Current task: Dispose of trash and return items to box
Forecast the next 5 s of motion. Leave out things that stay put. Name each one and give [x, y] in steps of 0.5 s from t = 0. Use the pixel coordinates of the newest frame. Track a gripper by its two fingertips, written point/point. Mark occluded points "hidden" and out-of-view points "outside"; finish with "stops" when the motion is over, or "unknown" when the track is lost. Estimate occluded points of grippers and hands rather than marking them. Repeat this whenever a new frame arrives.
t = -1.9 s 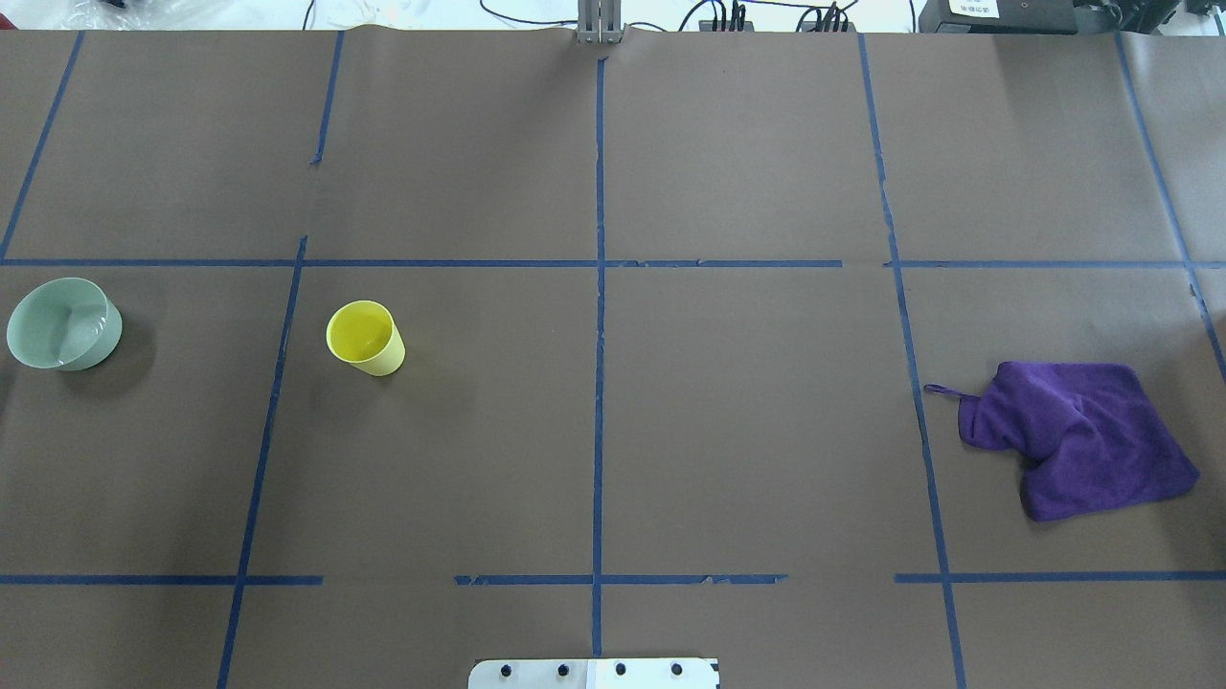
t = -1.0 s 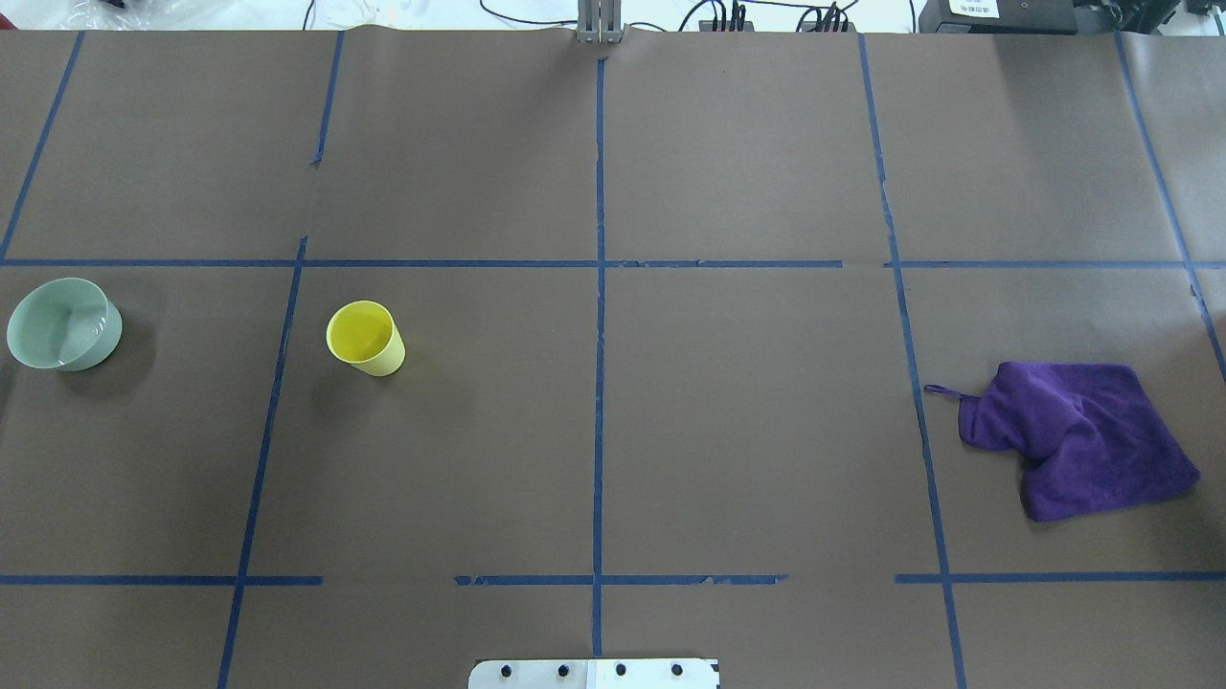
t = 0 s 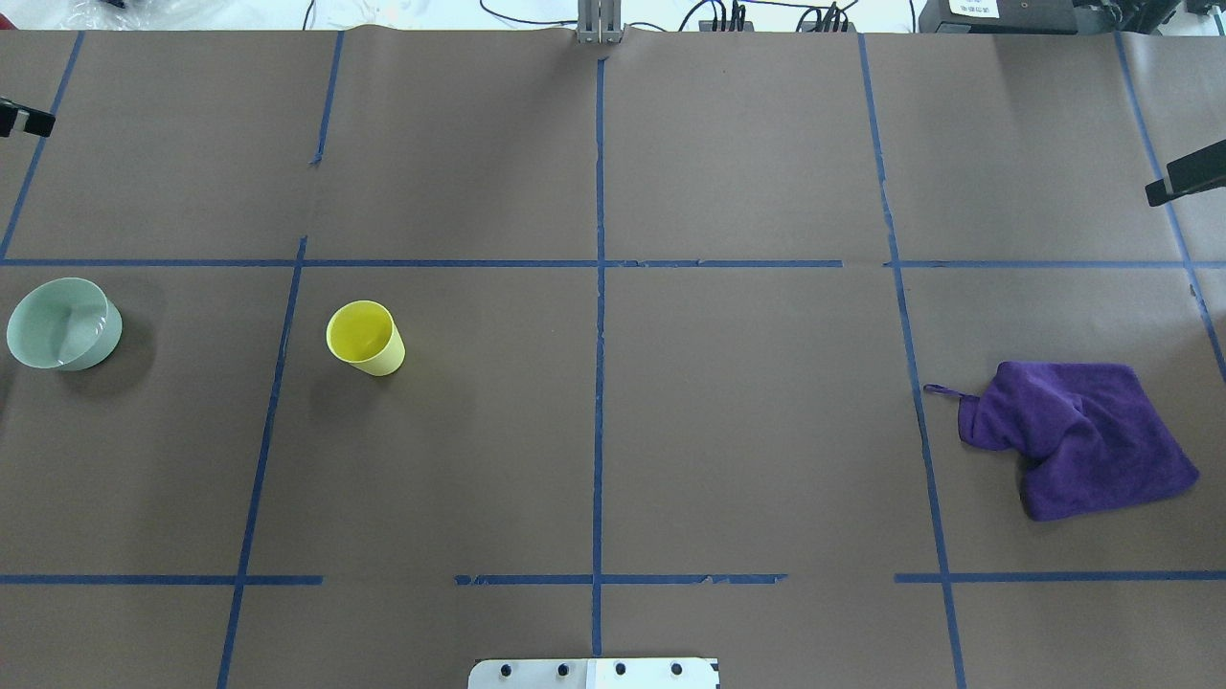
yellow cup: [364, 337] [364, 337] [364, 337] [364, 337] [366, 337] [379, 334] [317, 299] [144, 226] hidden hidden hidden
robot's left gripper: [27, 104]/[82, 141] [167, 172]/[223, 189] [271, 261]/[326, 252] [298, 308]/[344, 299] [322, 333]/[363, 327] [359, 342]/[368, 340] [329, 299]/[331, 299] [106, 228]/[108, 228] outside outside outside
robot's right gripper: [1150, 199]/outside [1128, 205]/[1201, 192] [1110, 208]/[1185, 190] [1108, 212]/[1184, 193] [1109, 212]/[1185, 193] [1111, 212]/[1188, 193] [1106, 216]/[1183, 196] stops

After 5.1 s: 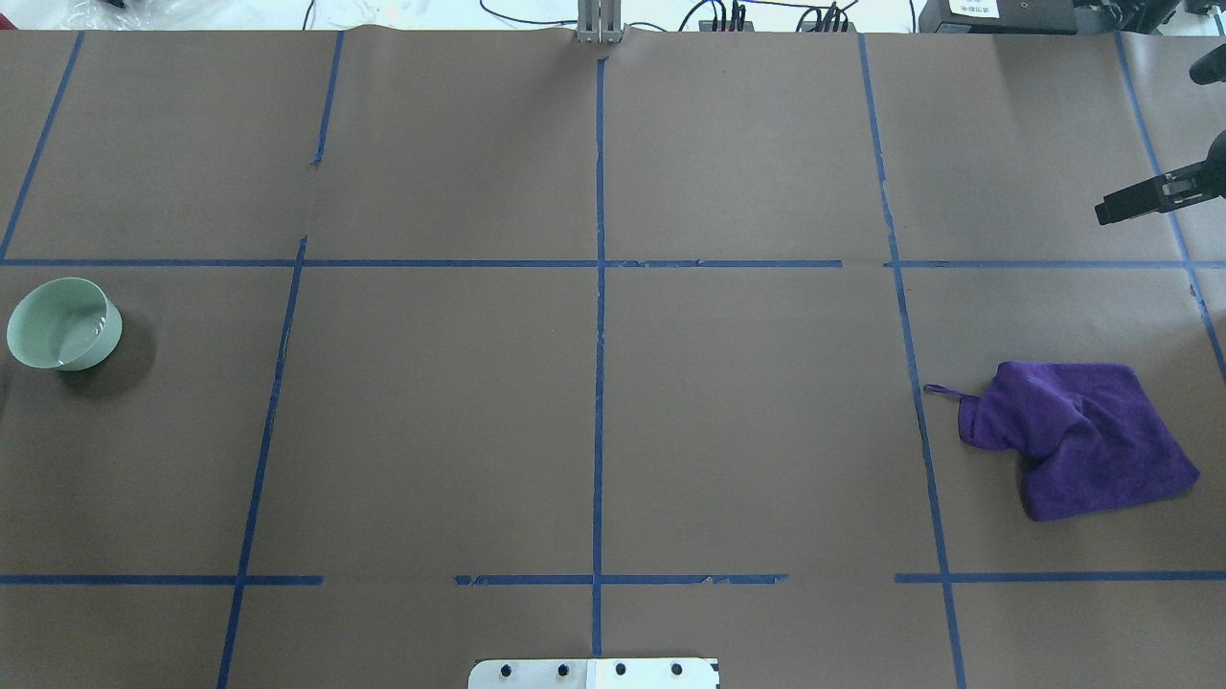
purple cloth: [1079, 436] [1079, 436] [1079, 436] [1079, 436] [1079, 436] [1079, 436] [1079, 436] [1077, 435] [1121, 378] hidden hidden
robot's right gripper: [1102, 218]/[1179, 197] [1102, 218]/[1180, 197] [1102, 219]/[1180, 198] [1099, 219]/[1176, 198] [1084, 267]/[1157, 245] [1020, 384]/[1087, 363] [1031, 434]/[1087, 411] [1043, 430]/[1070, 418] [1144, 359]/[1147, 358] outside outside

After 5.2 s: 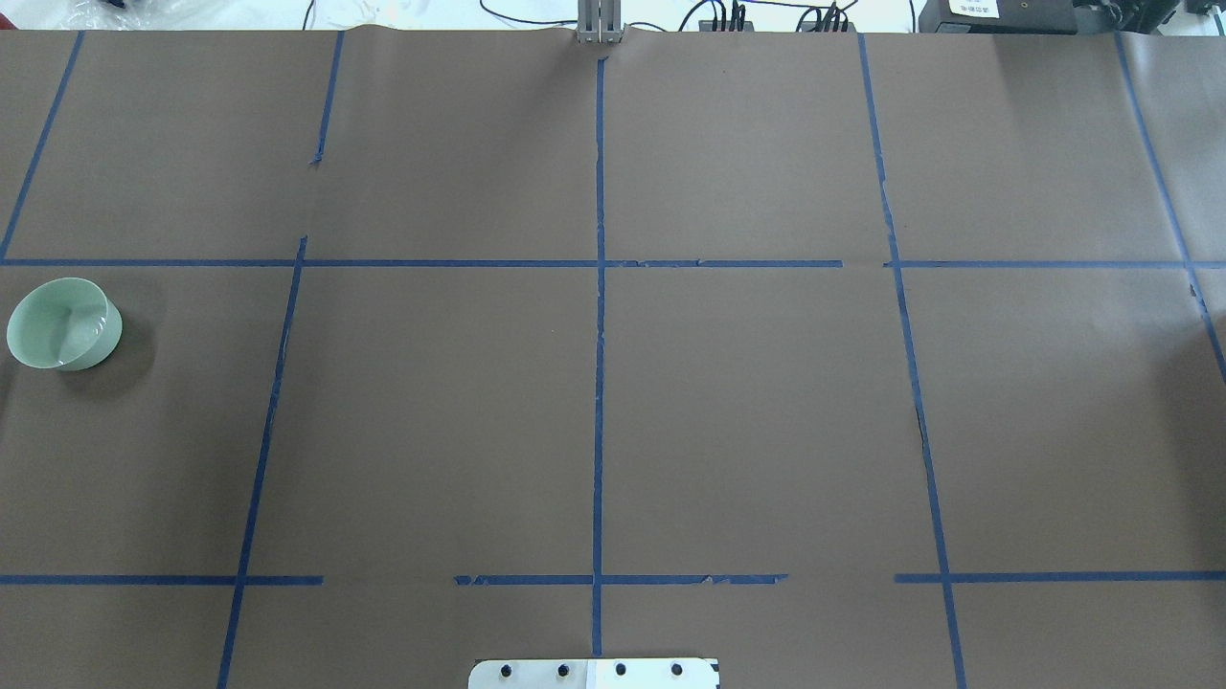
pale green bowl: [63, 323] [63, 323] [63, 323] [63, 323] [63, 323] [80, 334] [101, 352] [13, 356] hidden hidden hidden
robot's left gripper: outside outside outside/[4, 265] outside/[29, 314] [16, 325]/[59, 325] [59, 338]/[85, 339] [92, 347]/[93, 347] outside outside outside outside
robot's right gripper: outside outside [1214, 256]/outside [1212, 260]/outside stops

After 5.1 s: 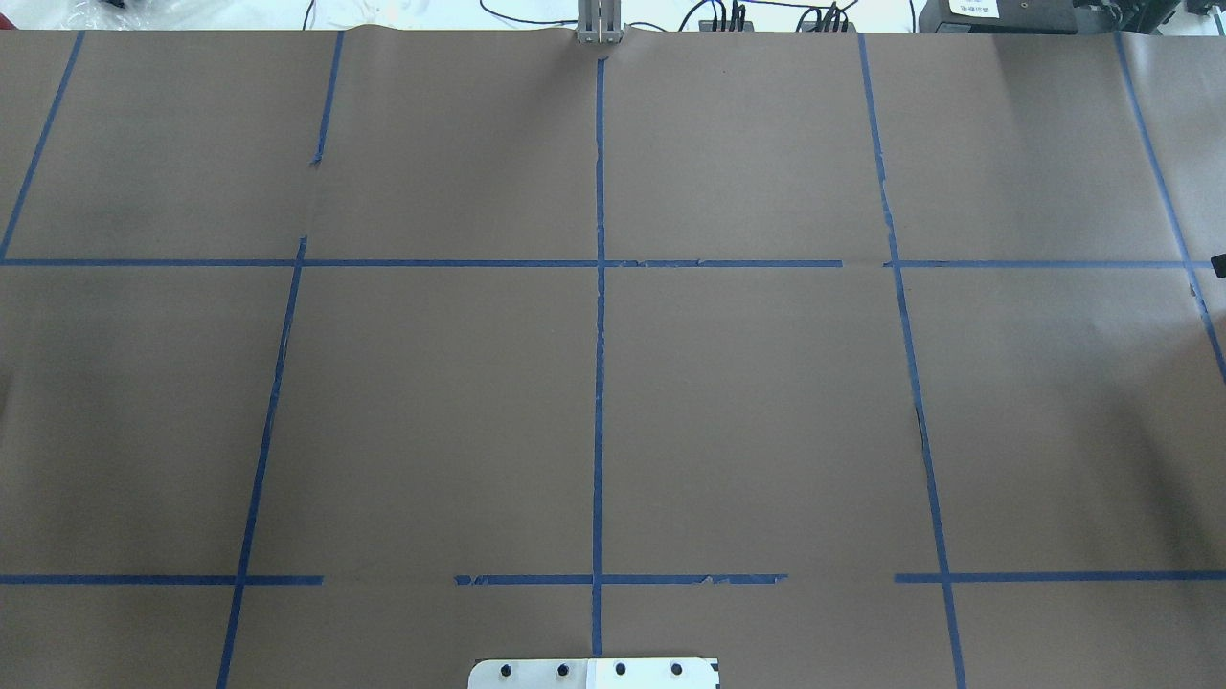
robot's right gripper: [1218, 268]/outside [1218, 269]/outside [1220, 261]/outside outside outside outside stops

